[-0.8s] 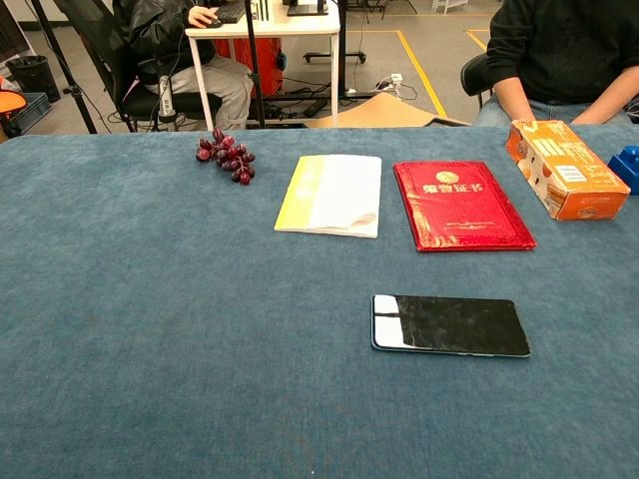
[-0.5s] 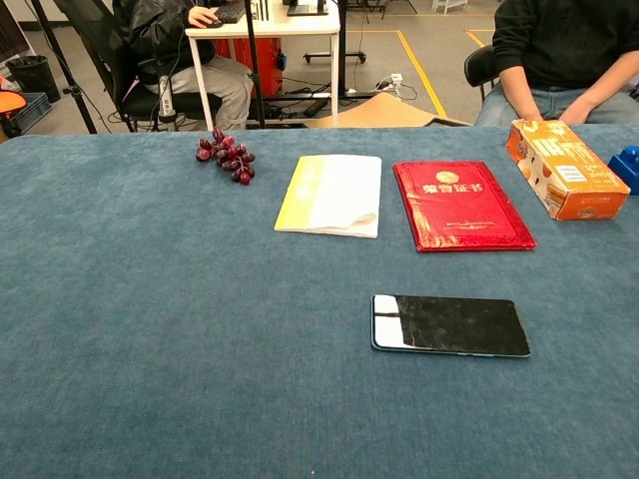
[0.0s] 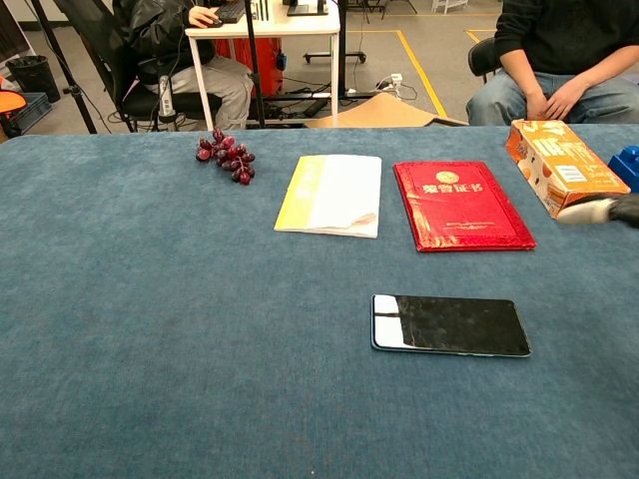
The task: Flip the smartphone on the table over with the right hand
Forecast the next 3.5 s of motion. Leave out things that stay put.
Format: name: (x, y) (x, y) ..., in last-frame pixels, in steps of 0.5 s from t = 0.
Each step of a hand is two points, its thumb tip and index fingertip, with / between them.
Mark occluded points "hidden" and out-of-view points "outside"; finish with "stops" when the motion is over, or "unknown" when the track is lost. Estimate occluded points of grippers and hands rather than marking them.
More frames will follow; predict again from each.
light blue smartphone: (450, 325) (450, 325) (450, 325) (450, 322) (453, 336) (461, 346) (466, 326) (465, 321)
right robot hand: (637, 294)/(558, 217) (534, 337)/(460, 262) (466, 361)/(399, 292) (458, 354)/(399, 295) (463, 364)/(406, 314) (471, 353)/(419, 321) (478, 286)/(434, 269) (528, 207)/(474, 167)

